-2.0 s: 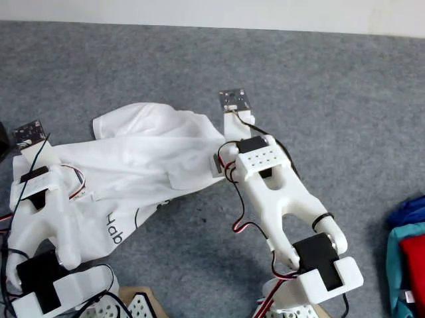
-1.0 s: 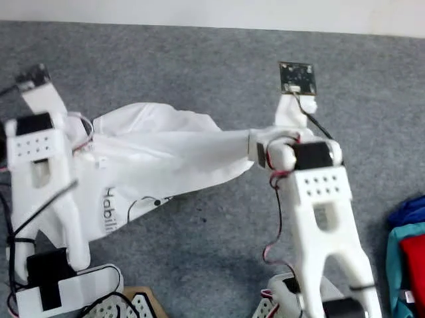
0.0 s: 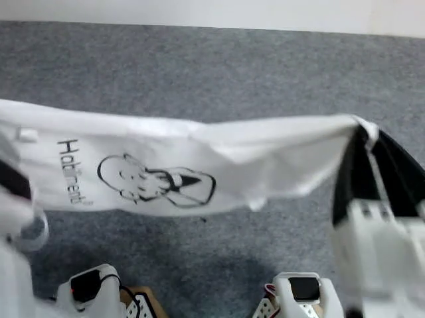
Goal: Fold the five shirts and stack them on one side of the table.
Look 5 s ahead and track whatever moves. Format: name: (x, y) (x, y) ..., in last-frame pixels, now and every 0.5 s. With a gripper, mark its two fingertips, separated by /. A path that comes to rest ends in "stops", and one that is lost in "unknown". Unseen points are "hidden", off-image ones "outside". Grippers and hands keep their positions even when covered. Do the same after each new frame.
white printed T-shirt: (163, 159) (166, 192) (149, 147) (143, 133) (133, 124) (139, 127) (145, 131) (150, 147) (147, 157) (146, 163) (145, 166)
left gripper: outside outside (1, 78)/(7, 76) (7, 68)/(16, 64) (11, 48)/(19, 44) (28, 64)/(36, 61) (45, 81)/(52, 78) (66, 123)/(72, 121) (56, 157)/(62, 155) (43, 175)/(50, 173) (32, 182)/(38, 180)
right gripper: (360, 125)/(375, 129) (370, 136)/(384, 137) (271, 44)/(280, 46) (248, 11)/(256, 12) (230, 15)/(238, 16) (223, 23)/(231, 23) (216, 31)/(224, 31) (210, 74)/(216, 74) (211, 107)/(218, 106) (219, 141)/(225, 140) (228, 173)/(234, 171)

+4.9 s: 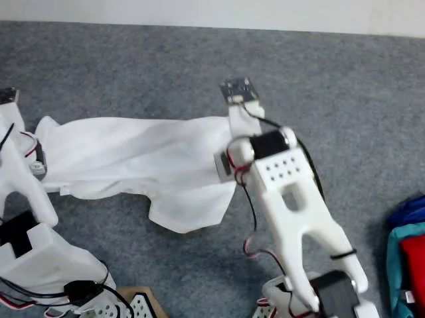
left gripper: (32, 182)/(39, 180) (31, 182)/(38, 180) (35, 185)/(41, 184) (33, 189)/(40, 187) (32, 193)/(38, 191) (31, 190)/(41, 189) (30, 186)/(45, 189) (9, 168)/(20, 171) (9, 168)/(21, 171) (32, 154)/(46, 155) (55, 140)/(70, 139)
right gripper: (228, 170)/(234, 168) (228, 184)/(234, 182) (213, 223)/(218, 220) (217, 210)/(225, 206) (221, 197)/(231, 192) (212, 170)/(224, 166) (203, 146)/(216, 144) (212, 156)/(224, 152) stops

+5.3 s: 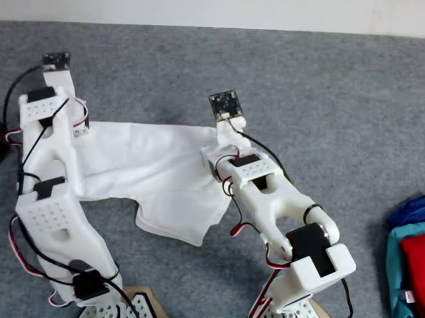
left gripper: (68, 131)/(85, 129) (56, 133)/(72, 131) (37, 134)/(50, 131) (70, 156)/(87, 152) stops
right gripper: (212, 156)/(224, 152) (212, 156)/(224, 152) (212, 156)/(224, 152) (212, 155)/(225, 151) (231, 150)/(244, 147) (236, 158)/(249, 155) (224, 181)/(237, 176) (211, 209)/(224, 202) (198, 237)/(210, 228) (193, 245)/(202, 237) (187, 254)/(195, 246)

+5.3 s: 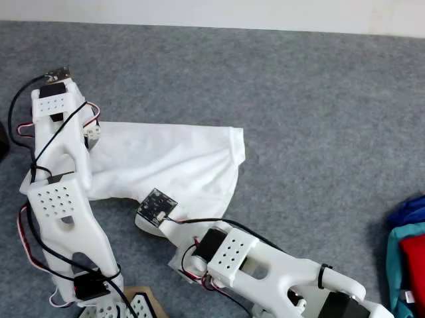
right gripper: (184, 259)/(190, 252) (190, 246)/(195, 241) (184, 215)/(191, 209) (193, 211)/(207, 200) (191, 244)/(204, 232) (184, 259)/(196, 245) (186, 252)/(197, 241) (189, 247)/(195, 240) (191, 230)/(196, 226) (193, 195)/(198, 191) (195, 159)/(201, 157)

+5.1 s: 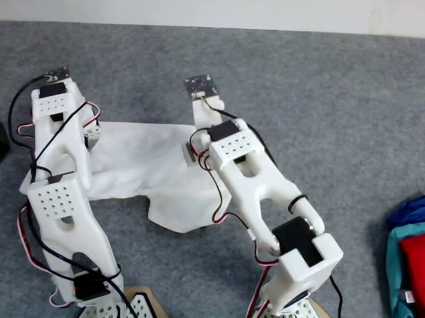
white printed T-shirt: (141, 168) (141, 168) (141, 168) (141, 168) (141, 168) (141, 168) (141, 168) (140, 167) (140, 166) (137, 161) (135, 157)
right gripper: (196, 152)/(201, 150) (183, 165)/(190, 160) (170, 178)/(179, 171) (161, 191)/(173, 183) (172, 208)/(183, 198) (183, 224)/(194, 214) (190, 235)/(200, 225) (184, 226)/(191, 218) (178, 217)/(183, 212) (178, 184)/(183, 179) (178, 163)/(184, 158)

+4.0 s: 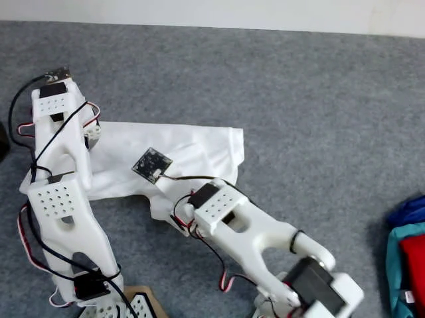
white printed T-shirt: (140, 166) (137, 161) stops
right gripper: (178, 217)/(183, 212) (178, 184)/(183, 179) (178, 163)/(184, 158) (182, 188)/(188, 181) (185, 213)/(193, 205) (186, 227)/(196, 218) (179, 197)/(188, 189) (172, 166)/(180, 160) (171, 162)/(179, 156) (175, 164)/(183, 158) (201, 189)/(209, 184)

